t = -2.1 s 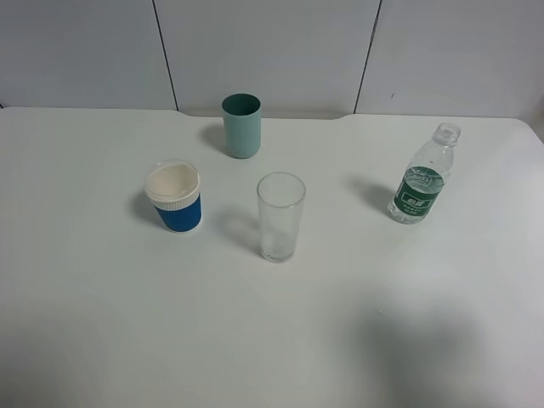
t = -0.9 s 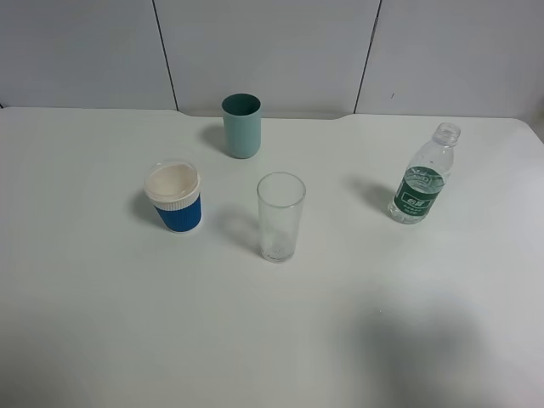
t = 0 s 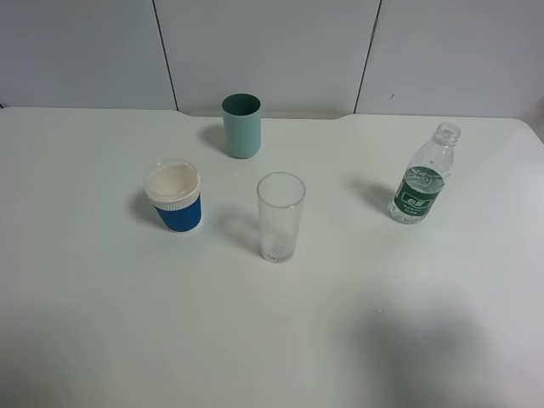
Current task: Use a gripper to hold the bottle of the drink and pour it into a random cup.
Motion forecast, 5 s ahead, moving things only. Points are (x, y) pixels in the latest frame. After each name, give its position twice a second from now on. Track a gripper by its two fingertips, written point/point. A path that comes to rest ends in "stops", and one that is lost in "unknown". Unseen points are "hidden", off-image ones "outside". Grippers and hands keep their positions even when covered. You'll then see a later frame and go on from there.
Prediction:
black robot gripper: outside outside outside outside outside outside (486, 212)/(535, 184) (460, 215)/(517, 185) (435, 217)/(498, 186) (416, 215)/(481, 184) (405, 206)/(465, 179)

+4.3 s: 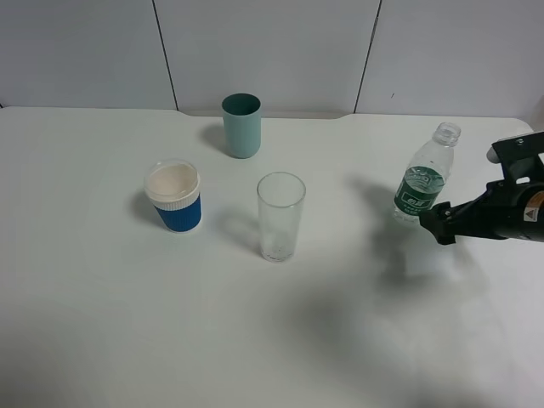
clear water bottle with green label: (423, 177) (423, 177) (423, 177) (423, 177) (422, 176) (428, 164) (424, 141) (404, 113) (383, 86) (352, 84) (325, 99)
black robot gripper: (421, 218)/(488, 187) (410, 210)/(472, 181) (400, 201)/(456, 175) (389, 192)/(440, 169) (394, 189)/(434, 171) (400, 176)/(437, 162) (397, 156)/(435, 139) (378, 132)/(415, 112) (359, 107)/(396, 84) (331, 107)/(364, 77) (306, 124)/(330, 82)

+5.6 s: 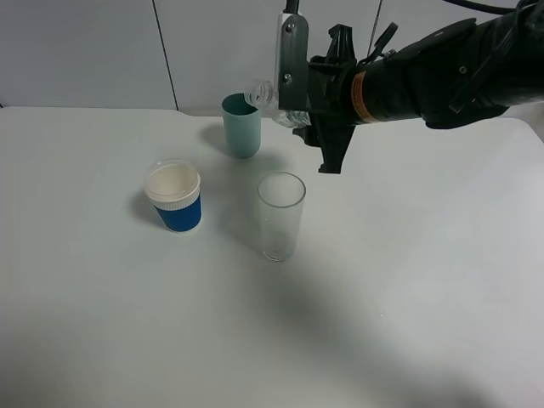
clear water bottle with green label: (319, 105) (324, 122) (334, 116) (335, 112) (337, 109) (332, 106) (330, 106) (328, 105) stops
black robot gripper: (297, 132)/(314, 77) (299, 151)/(315, 95) (317, 144)/(325, 87) (329, 140)/(322, 84) (335, 136)/(318, 82) (334, 132)/(314, 81) (332, 129)/(310, 82) (332, 127)/(308, 82) stops

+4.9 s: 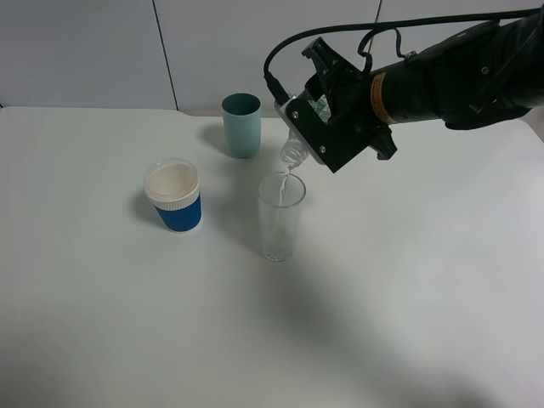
clear water bottle with green label: (326, 105) (325, 104) (323, 104) (319, 101) (314, 94) (313, 93) (313, 93) (312, 94) (309, 94) (305, 93) (300, 89)
black robot gripper: (333, 123)/(305, 83) (333, 123)/(304, 83) (332, 121)/(302, 84) (330, 117)/(298, 84) (326, 108)/(291, 81) (326, 106)/(289, 81) (327, 105)/(289, 82) (327, 104)/(287, 82) (324, 104)/(285, 83) (321, 102)/(281, 83) (318, 96)/(276, 80)

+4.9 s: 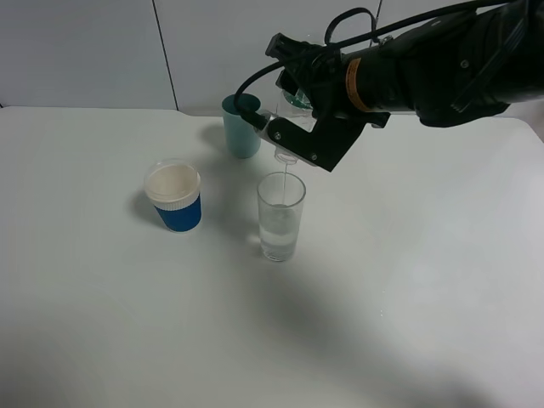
clear water bottle with green label: (302, 90) (296, 85) (290, 79) (287, 78) (294, 70) (308, 56) (324, 47) (348, 62) (373, 78) (381, 101) (365, 129)
black robot gripper: (319, 98)/(278, 81) (315, 90)/(271, 77) (310, 82)/(265, 72) (309, 78)/(262, 71) (309, 76)/(274, 59) (309, 75)/(298, 37) (311, 75)/(323, 22) (329, 86)/(352, 46) (347, 98)/(381, 69) (351, 118)/(391, 97) (337, 143)/(374, 125)

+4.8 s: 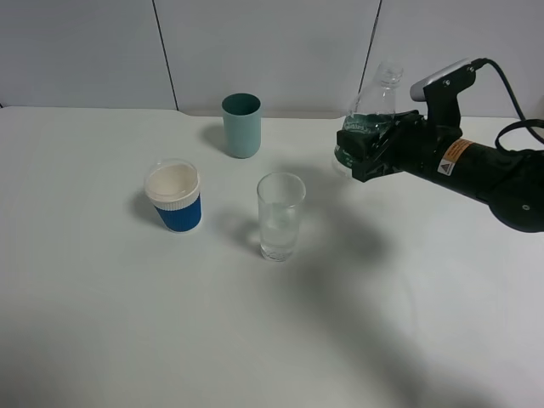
clear water bottle with green label: (366, 124) (362, 138) (359, 151) (355, 164) (353, 167) stops
black robot gripper: (338, 138)/(376, 119) (336, 151)/(372, 133) (333, 165)/(368, 147) (331, 178)/(365, 161) (326, 177)/(366, 157) (324, 169)/(368, 147) (331, 135)/(377, 110) (365, 95)/(421, 67) (462, 67)/(500, 37) outside outside

